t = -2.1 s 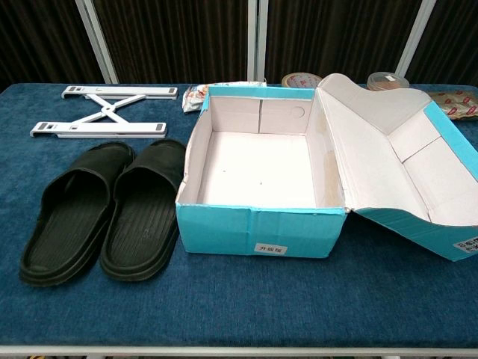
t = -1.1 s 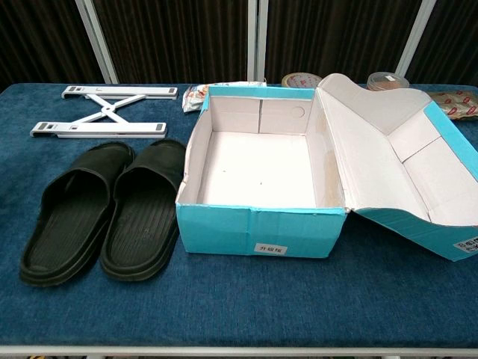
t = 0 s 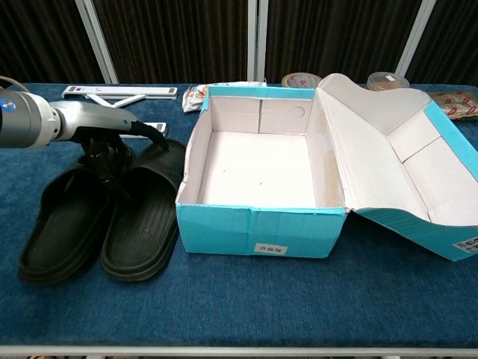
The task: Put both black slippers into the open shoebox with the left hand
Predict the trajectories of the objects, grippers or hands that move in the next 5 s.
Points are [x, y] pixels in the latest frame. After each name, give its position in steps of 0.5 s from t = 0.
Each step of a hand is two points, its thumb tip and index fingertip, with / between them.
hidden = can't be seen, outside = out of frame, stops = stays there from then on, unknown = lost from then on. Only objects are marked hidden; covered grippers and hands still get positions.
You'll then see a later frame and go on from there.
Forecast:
black slipper: [143, 212] [150, 217] [151, 219] [136, 215] [111, 175] [110, 102] [210, 78] [276, 99] [283, 127] [291, 141] [292, 144]
black slipper: [75, 213] [75, 215] [75, 215] [68, 214] [57, 211] stops
left five-fingered robot hand: [130, 199]/[167, 148] [143, 207]/[179, 156] [151, 209]/[181, 165] [139, 188]/[162, 158] [118, 133]/[133, 115] [114, 57]/[121, 38] [204, 39]/[207, 21] [262, 60]/[265, 42] [263, 89]/[276, 63] [275, 107]/[282, 71] [279, 119]/[280, 64]

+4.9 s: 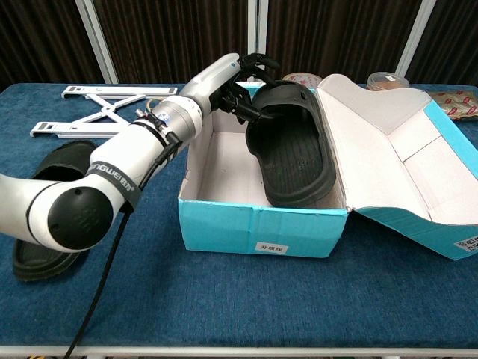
black slipper: [292, 144] [294, 145] [294, 148] [294, 157] [284, 177] stops
black slipper: [60, 210] [60, 210] [60, 210] [60, 210] [60, 210] [60, 210] [60, 210] [58, 209] [48, 196] [93, 126] [196, 91]
left five-fingered robot hand: [279, 116]/[279, 67] [279, 132]/[282, 56] [270, 138]/[294, 60] [274, 157]/[296, 103] [255, 172]/[277, 124] [177, 113]/[198, 59] [52, 164]/[80, 111] [46, 184]/[72, 138] [47, 164]/[65, 128] [89, 90]/[98, 59] [184, 53]/[187, 19]

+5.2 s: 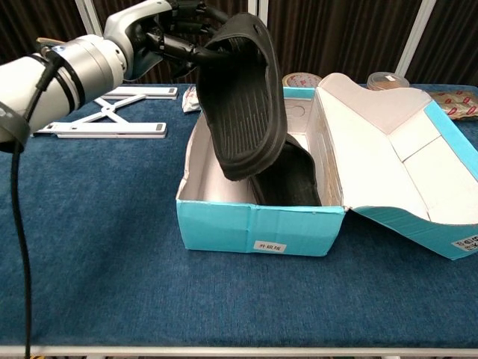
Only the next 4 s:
black slipper: [243, 96] [249, 111] [251, 141] [249, 155] [253, 154] [255, 154] [251, 155] [232, 162] [226, 171]
turquoise shoebox with hinged lid: [328, 171] [328, 171] [327, 172] [324, 174] [325, 177] [328, 178] [327, 178] [324, 177] [319, 174]
left five-fingered robot hand: [229, 58]/[231, 21] [240, 81]/[241, 29] [242, 113]/[240, 71] [240, 134]/[238, 94] [240, 146]/[246, 89] [242, 131]/[258, 75] [275, 120]/[277, 103] [254, 140]/[250, 111] [246, 123]/[247, 118]

